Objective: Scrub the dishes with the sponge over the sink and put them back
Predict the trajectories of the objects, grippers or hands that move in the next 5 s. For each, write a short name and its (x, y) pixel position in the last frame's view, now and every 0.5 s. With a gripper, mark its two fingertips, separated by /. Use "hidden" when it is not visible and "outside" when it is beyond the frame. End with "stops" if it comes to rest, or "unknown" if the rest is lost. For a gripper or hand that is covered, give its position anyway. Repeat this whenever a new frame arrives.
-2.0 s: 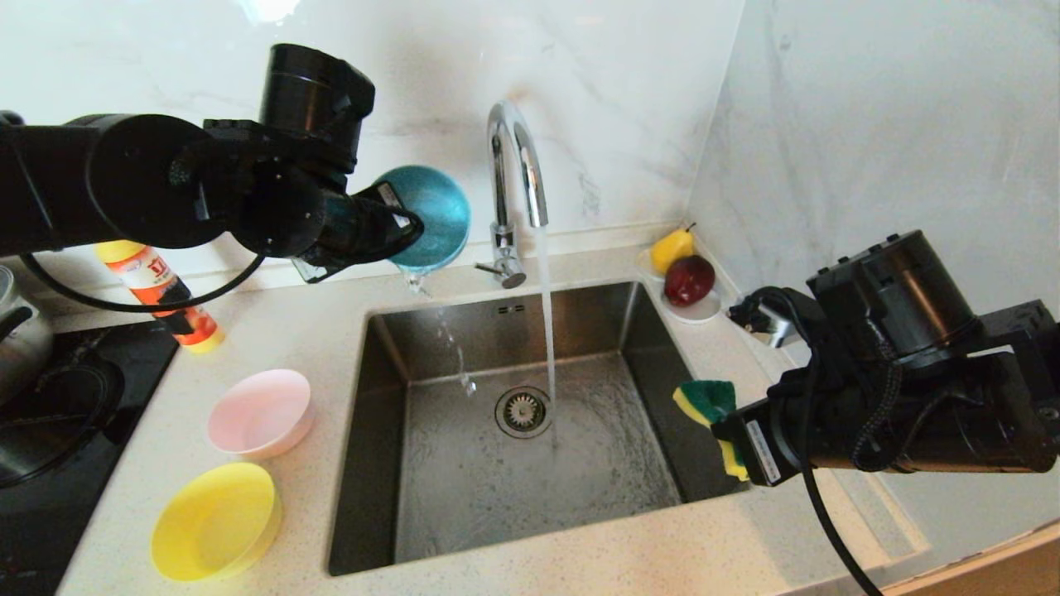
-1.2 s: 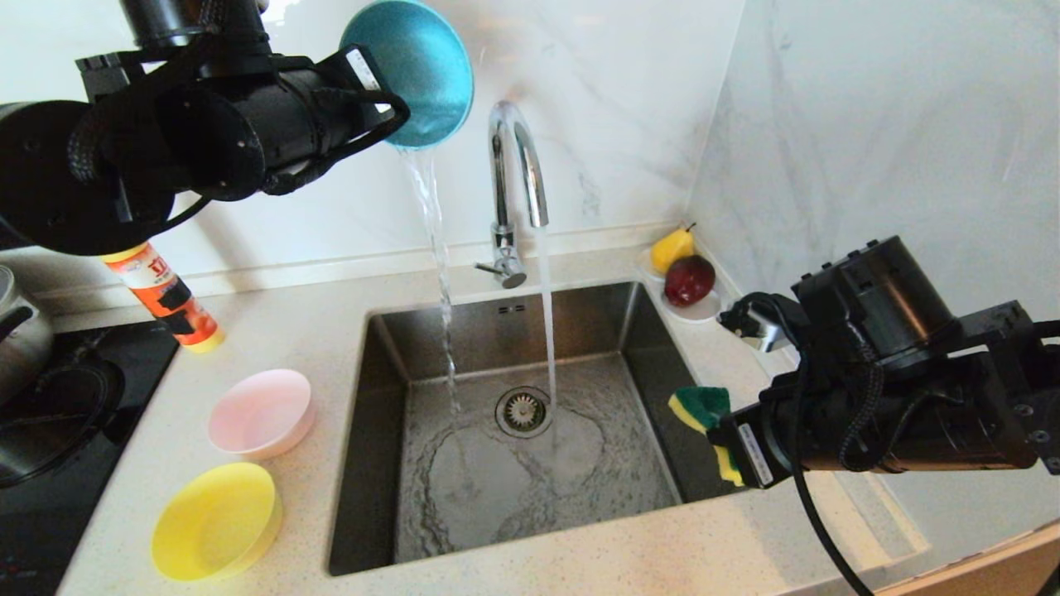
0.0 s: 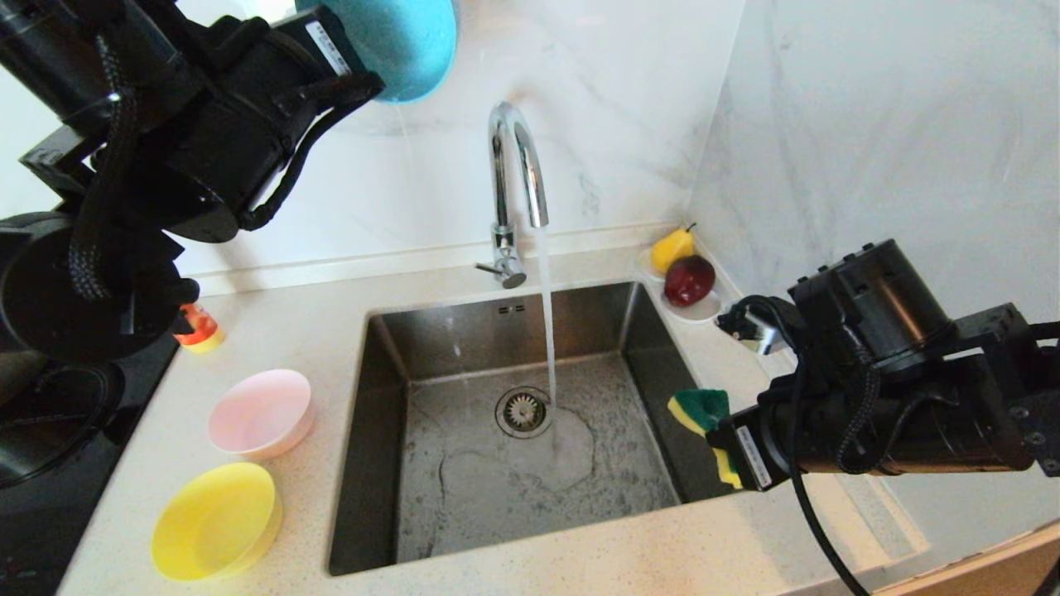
blue bowl: (386, 25) (402, 254) (424, 372) (475, 319) (492, 341) (503, 348) (516, 353) (523, 342) (523, 339) (517, 333) (517, 328)
yellow and green sponge: (714, 437) (718, 416) (712, 399) (641, 373) (573, 376) (562, 376) (572, 370) (572, 365) (555, 359) (555, 367) (538, 381)
robot's left gripper: (332, 33)/(334, 32) (356, 253)/(357, 253) (381, 356)/(382, 356) (428, 308)/(430, 308) (443, 328)/(445, 328) (454, 335)/(456, 335) (469, 336)/(471, 336) (474, 328)/(476, 329) (474, 326)/(476, 326) (467, 318)/(469, 318) (469, 314)/(470, 315)
robot's right gripper: (708, 445)/(710, 445) (710, 426)/(712, 425) (689, 413)/(691, 412) (620, 386)/(622, 386) (551, 390)/(553, 391) (536, 390)/(538, 391) (544, 378)/(546, 379) (550, 379)/(552, 380) (533, 372)/(535, 373) (540, 378)/(542, 379) (520, 395)/(522, 395)

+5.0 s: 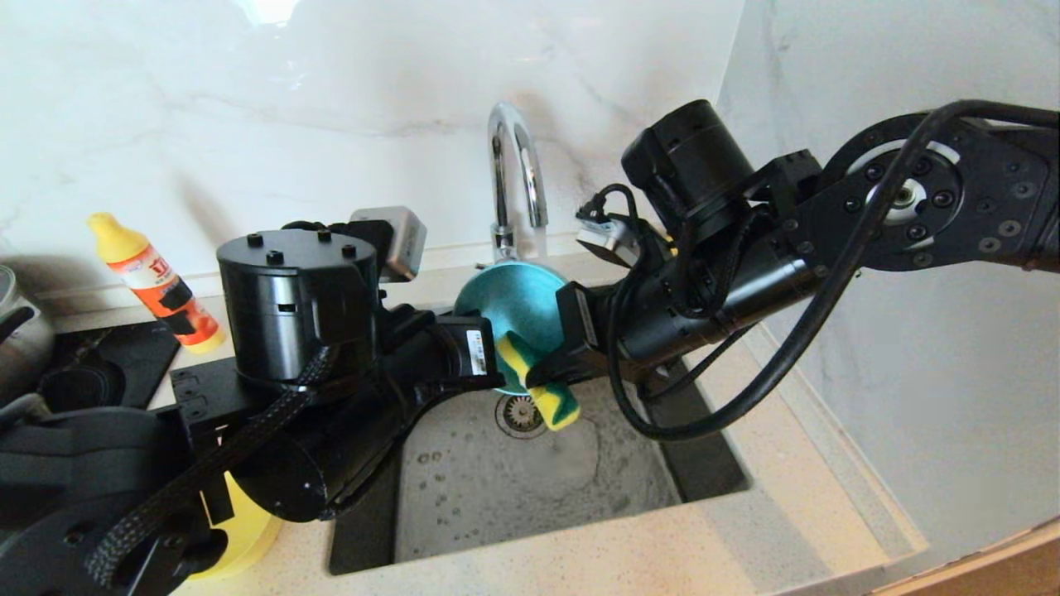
blue bowl: (517, 328) (511, 331) (515, 353) (521, 364) (519, 357) (519, 346) (517, 342) (520, 341) (519, 354) (520, 354) (498, 357)
yellow and green sponge: (538, 381) (541, 367) (547, 352) (548, 354) (561, 359) (548, 386) (535, 404) (563, 367) (560, 347) (574, 346) (634, 332)
robot's left gripper: (469, 314)/(470, 315) (464, 318)/(466, 319) (465, 338)/(466, 338) (470, 348)/(472, 348) (469, 344)/(471, 344) (470, 328)/(472, 329) (470, 328)/(472, 328) (470, 327)/(471, 327) (470, 339)/(472, 339) (471, 338)/(472, 338) (451, 341)/(453, 341)
robot's right gripper: (520, 395)/(522, 395) (525, 377)/(527, 378) (536, 350)/(538, 351) (518, 365)/(519, 365) (552, 366)/(554, 367) (531, 397)/(533, 398) (510, 420)/(512, 421) (546, 377)/(548, 378) (542, 349)/(543, 350) (558, 356)/(560, 357) (608, 346)/(610, 347)

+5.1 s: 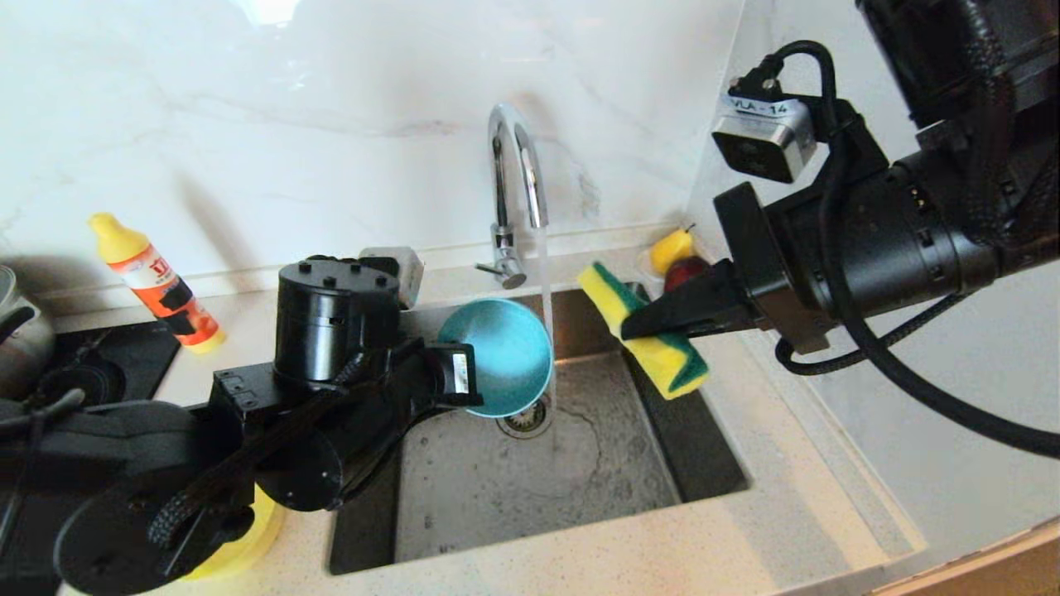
blue bowl: (495, 358) (511, 366) (527, 374) (527, 358) (530, 348) (533, 353) (530, 356) (503, 365) (476, 374) (450, 347) (422, 247)
yellow and green sponge: (643, 329) (672, 348) (702, 366) (697, 375) (691, 382) (687, 382) (693, 378) (698, 383) (704, 388) (708, 396) (712, 412)
robot's left gripper: (448, 346)/(449, 346) (458, 375)/(459, 375) (485, 384)/(486, 383) (490, 374)/(492, 373) (497, 363)/(498, 362) (499, 369)/(500, 368) (498, 371)/(499, 370) (498, 370)/(499, 369) (459, 394)/(460, 393) (407, 357)/(408, 356) (372, 245)/(373, 245)
robot's right gripper: (617, 344)/(619, 345) (667, 371)/(669, 371) (678, 380)/(679, 381) (674, 390)/(676, 390) (669, 396)/(671, 396) (666, 394)/(668, 395) (672, 389)/(674, 389) (682, 386)/(684, 386) (686, 401)/(687, 401) (688, 408)/(690, 409) (691, 418)/(693, 418)

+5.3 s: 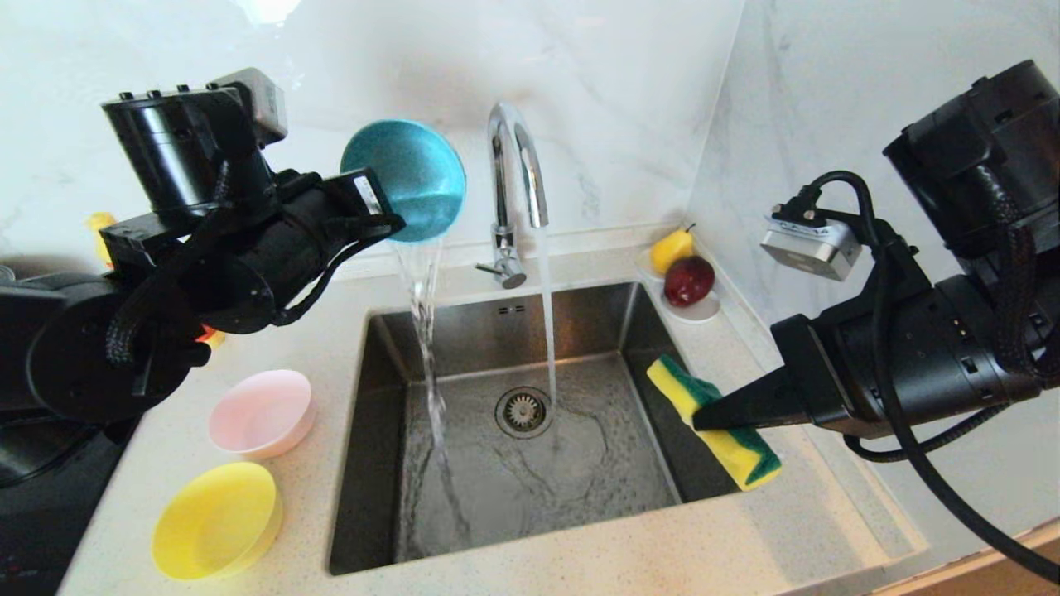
blue bowl: (404, 180) (381, 128) (359, 75) (379, 178) (304, 246) (205, 291) (108, 336) (25, 377) (19, 385) (35, 391) (44, 386)
yellow and green sponge: (714, 422) (712, 422) (711, 422) (711, 421) (714, 429) (719, 435) (725, 438) (730, 440) (728, 440) (720, 439) (719, 441)
robot's left gripper: (359, 189)/(361, 188) (344, 115)/(346, 115) (310, 63)/(312, 62) (344, 168)/(346, 167) (268, 277)/(269, 276) (113, 305)/(115, 304) (1, 372)/(3, 371) outside outside outside (14, 430)/(15, 429)
robot's right gripper: (694, 434)/(695, 434) (696, 431)/(698, 431) (692, 433)/(694, 433) (690, 430)/(692, 431) (695, 440)/(697, 440) (694, 438)/(696, 438) (697, 441)/(698, 442) (711, 451)/(712, 452) (711, 454)/(712, 454) (701, 451)/(702, 451) (700, 453)/(702, 453)

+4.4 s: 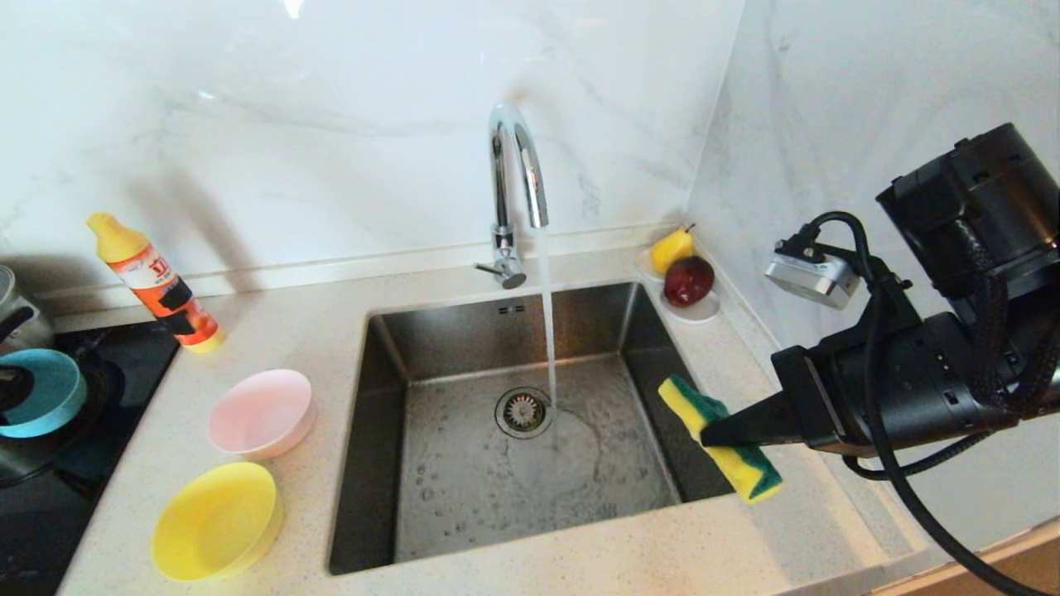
yellow and green sponge: (720, 439) (720, 441) (719, 443) (719, 449) (721, 451) (722, 452) (725, 454) (728, 455) (730, 455) (738, 452) (746, 456)
robot's left gripper: outside (13, 433)/(14, 431) (14, 423)/(15, 421) (13, 431)/(25, 416) outside/(16, 373) outside outside (98, 374)/(105, 370) (108, 405)/(177, 376) (146, 416)/(228, 384) (171, 429)/(256, 397)
robot's right gripper: (702, 450)/(703, 450) (700, 453)/(702, 453) (700, 454)/(702, 455) (701, 459)/(703, 460) (702, 461)/(704, 461) (706, 462)/(707, 462) (709, 462)/(710, 462) (712, 464)/(714, 464) (713, 464)/(714, 464) (720, 461)/(721, 462) (728, 462)/(730, 462)

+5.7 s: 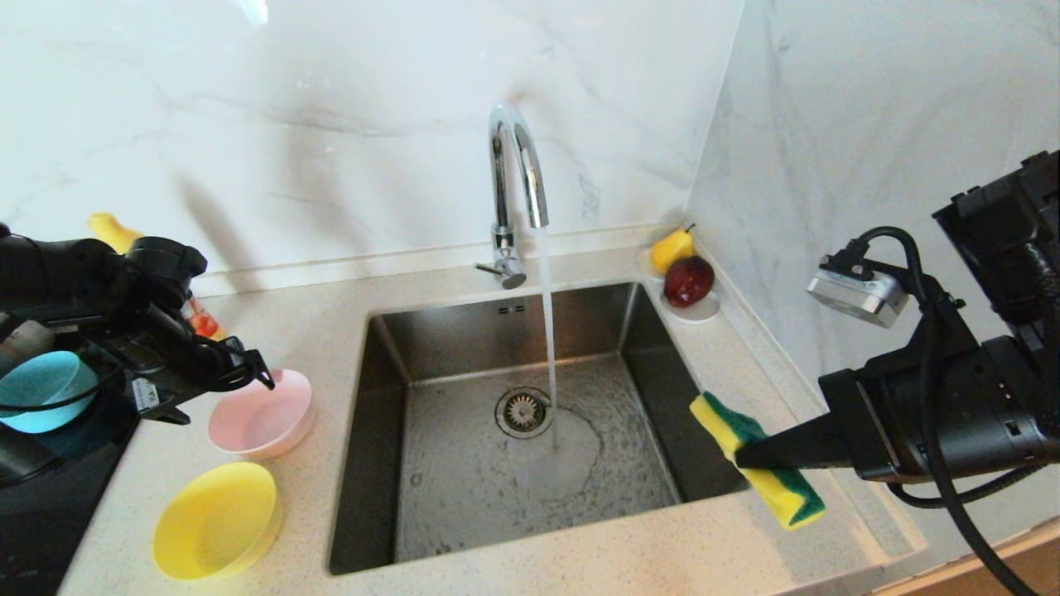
pink bowl: (262, 414) (262, 413) (262, 410) (262, 409) (263, 409) (250, 397) (246, 404) (245, 407) (245, 406) (245, 396) (245, 387)
robot's left gripper: (186, 420)/(267, 384) (194, 425)/(273, 389) (199, 432)/(277, 396) (200, 435)/(277, 399) (202, 440)/(279, 403) (194, 435)/(271, 395) (185, 434)/(261, 392) (182, 444)/(262, 399) (184, 452)/(264, 407) (202, 439)/(247, 414) (198, 414)/(199, 414)

